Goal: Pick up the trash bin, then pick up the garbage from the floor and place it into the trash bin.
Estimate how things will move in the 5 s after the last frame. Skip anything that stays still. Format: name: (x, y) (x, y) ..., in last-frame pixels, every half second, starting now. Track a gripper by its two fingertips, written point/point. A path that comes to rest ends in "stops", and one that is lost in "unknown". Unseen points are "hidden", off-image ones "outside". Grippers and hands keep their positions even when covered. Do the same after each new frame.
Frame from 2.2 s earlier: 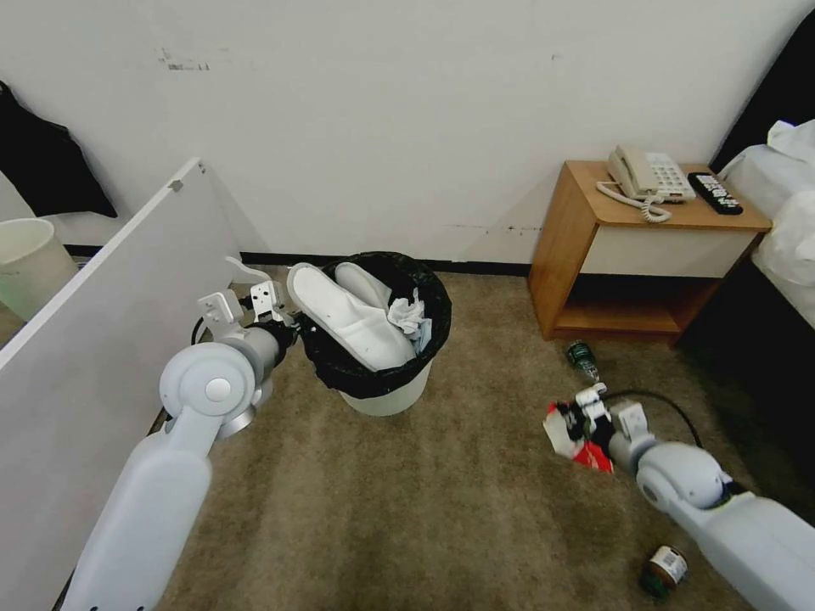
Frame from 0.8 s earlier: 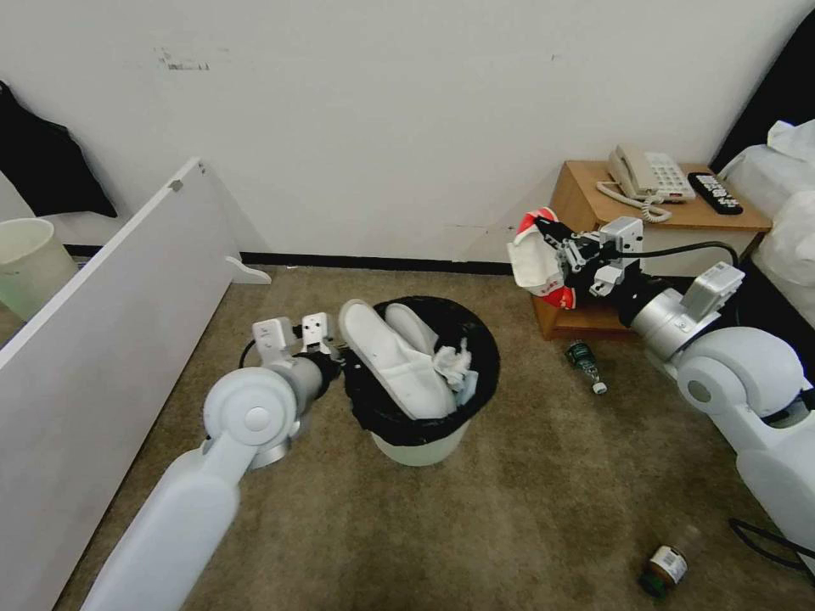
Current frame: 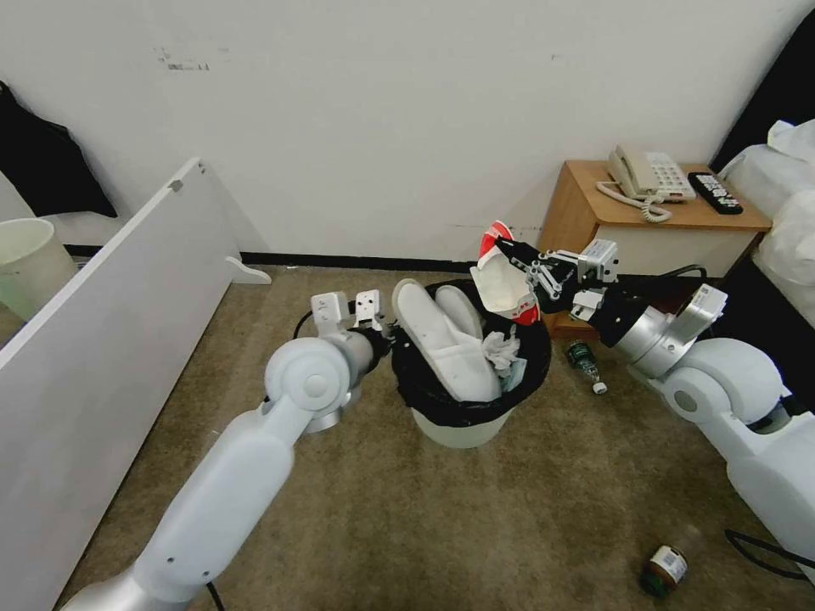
trash bin with black liner: (469, 362) (490, 345) (484, 341) (479, 341) (468, 340) (443, 333) (433, 331) (428, 331) (425, 332) stops
red and white paper bag: (506, 274) (506, 288) (505, 308) (512, 323) (507, 322) (480, 313) (470, 310) (466, 311) (463, 312) stops
robot's left gripper: (408, 325)/(410, 324) (429, 310)/(431, 310) (424, 303)/(426, 302) (420, 307)/(422, 307) (408, 306)/(411, 306) (381, 303)/(383, 303) (368, 301)/(370, 301) (364, 302)/(366, 301) stops
robot's right gripper: (503, 242)/(503, 242) (500, 253)/(500, 253) (500, 249)/(495, 253) (513, 237)/(485, 262) (531, 222)/(486, 257) (634, 200)/(570, 216) (655, 268)/(590, 276) (703, 305)/(634, 316) (722, 377)/(656, 386) (709, 417)/(646, 418) (720, 450)/(656, 445)

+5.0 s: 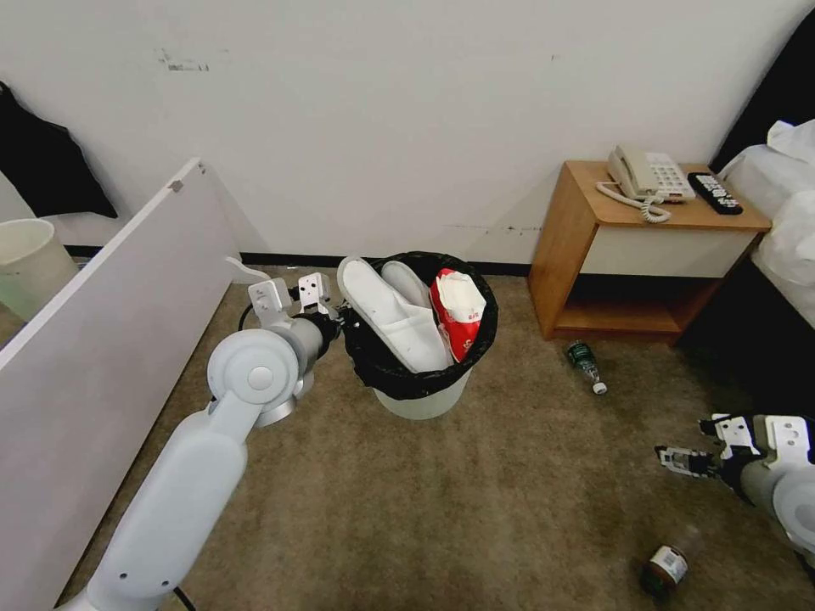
clear bottle with green cap and white label: (671, 561) (671, 561) (671, 561) (671, 561) (671, 561) (671, 561) (671, 559) (671, 556) (672, 551) (674, 545) (680, 479)
robot's right gripper: (720, 450)/(656, 445) (727, 475)/(663, 463) (731, 499)/(668, 481) (741, 517)/(677, 496) (730, 538)/(669, 514) (730, 543)/(671, 519) (717, 549)/(660, 525) (695, 548)/(655, 531) (683, 537)/(669, 531) (680, 531)/(669, 526) (686, 451)/(675, 448)

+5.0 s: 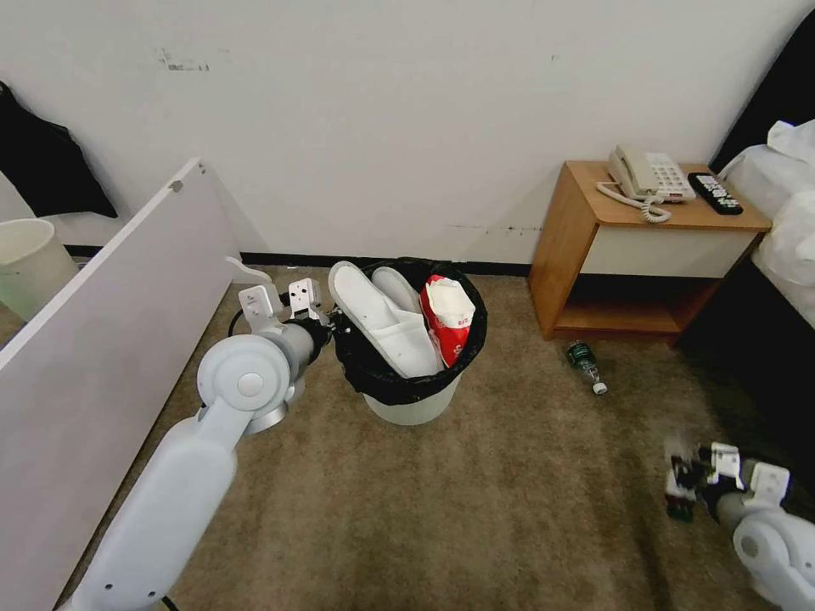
trash bin with black liner: (410, 339) (415, 344) (426, 352) (441, 359) (458, 365) (475, 361) (495, 352) (501, 346) (507, 341) (503, 340) (494, 339)
red and white paper bag: (448, 318) (453, 323) (466, 332) (482, 341) (499, 349) (518, 345) (539, 336) (545, 332) (551, 328) (542, 331) (534, 329)
clear bottle with green cap and white label: (680, 479) (662, 360) (614, 290) (574, 249) (548, 239) (544, 242) (542, 251) (534, 269) (525, 287) (479, 352) (472, 347)
robot's left gripper: (349, 310)/(351, 310) (353, 313)/(355, 313) (362, 317)/(364, 317) (379, 323)/(381, 323) (400, 329)/(402, 328) (416, 322)/(418, 321) (437, 311)/(440, 311) (454, 301)/(456, 301) (450, 301)/(452, 301) (443, 301)/(445, 301) (436, 301)/(438, 301)
robot's right gripper: (686, 451)/(675, 448) (670, 343)/(658, 342) (627, 258)/(615, 262) (583, 233)/(572, 241) (557, 227)/(547, 237) (557, 232)/(548, 242) (556, 235)/(547, 245) (555, 233)/(546, 242) (568, 219)/(541, 245) (579, 208)/(532, 250) (581, 200)/(533, 239)

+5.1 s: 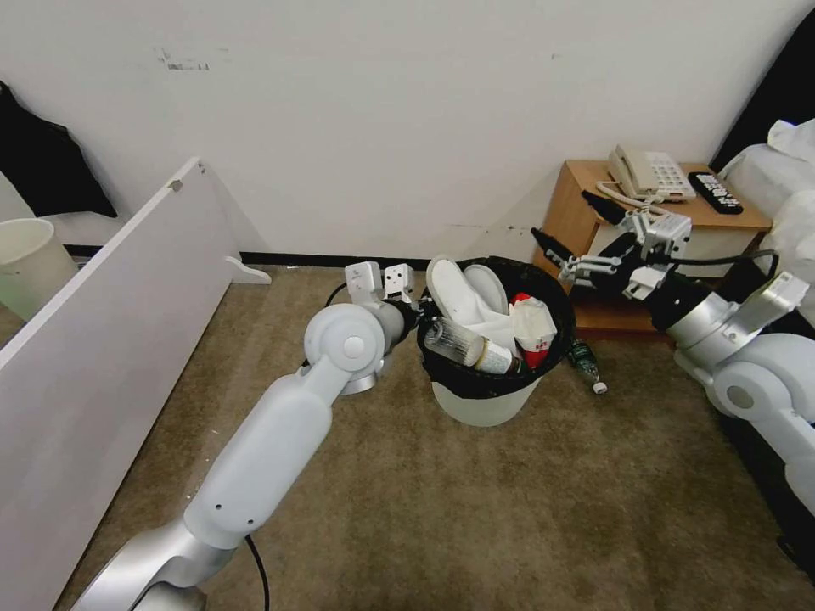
trash bin with black liner: (493, 339) (460, 339) (428, 339) (420, 335) stops
red and white paper bag: (532, 328) (499, 325) (465, 321) (457, 318) stops
clear bottle with green cap and white label: (471, 346) (440, 346) (409, 345) (401, 342) stops
water bottle with green label and white cap: (586, 365) (586, 365) (586, 365) (586, 365) (587, 369) (589, 373) (592, 380) (597, 392) (604, 406) (611, 421) (617, 436)
robot's left gripper: (432, 302)/(435, 301) (390, 309)/(392, 308) (361, 307)/(363, 306) (358, 303)/(360, 303) stops
robot's right gripper: (591, 194)/(540, 230) (634, 207)/(572, 221) (645, 235)/(581, 245) (663, 213)/(594, 225) (677, 195)/(605, 209) (677, 195)/(606, 207) stops

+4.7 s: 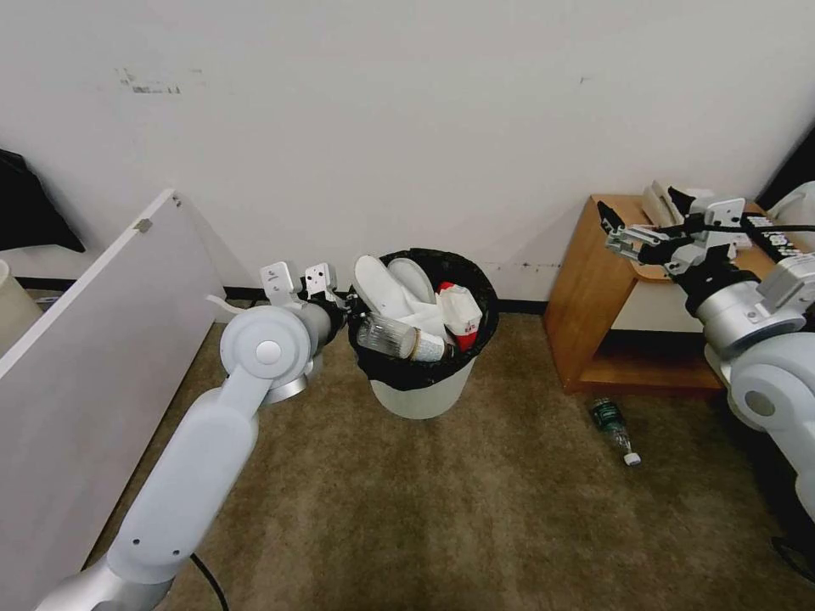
water bottle with green label and white cap: (614, 428) (619, 441) (624, 454) (629, 466) (636, 482) stops
robot's right gripper: (674, 191)/(603, 203) (675, 189)/(604, 201) (676, 188)/(606, 200) (675, 188)/(604, 200) (675, 187)/(605, 199) (677, 189)/(606, 202) (708, 208)/(631, 229) (635, 307)/(573, 335) (572, 369)/(525, 408) (577, 425)/(541, 469) (615, 438)/(577, 475)

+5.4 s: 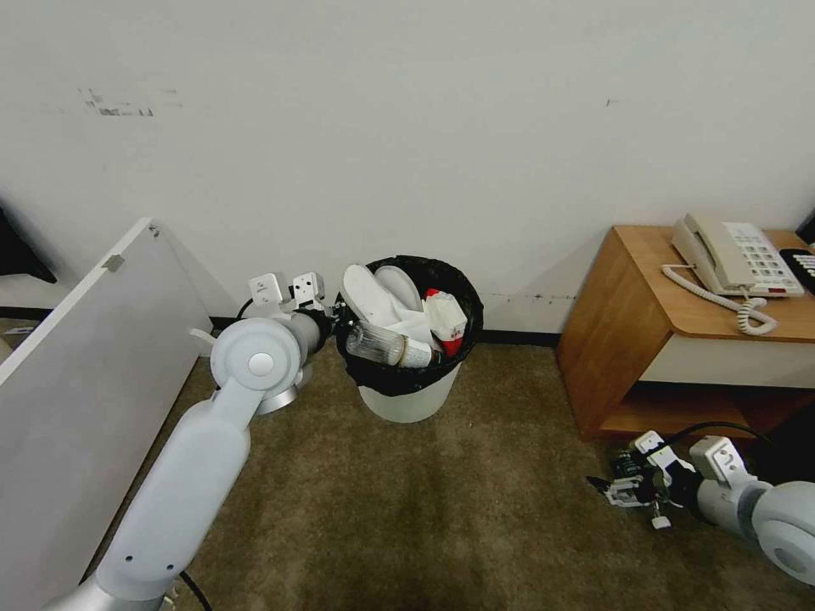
water bottle with green label and white cap: (638, 485) (638, 485) (638, 485) (638, 485) (638, 485) (638, 485) (637, 485) (636, 484) (635, 484) (631, 474) (628, 466)
robot's right gripper: (630, 447)/(588, 477) (653, 460)/(605, 480) (676, 461)/(625, 472) (676, 471)/(625, 476) (686, 476)/(634, 477) (674, 484)/(625, 484) (663, 487)/(616, 487) (665, 487)/(619, 486) (655, 488)/(626, 487) (640, 476)/(629, 476) (638, 465)/(628, 468)

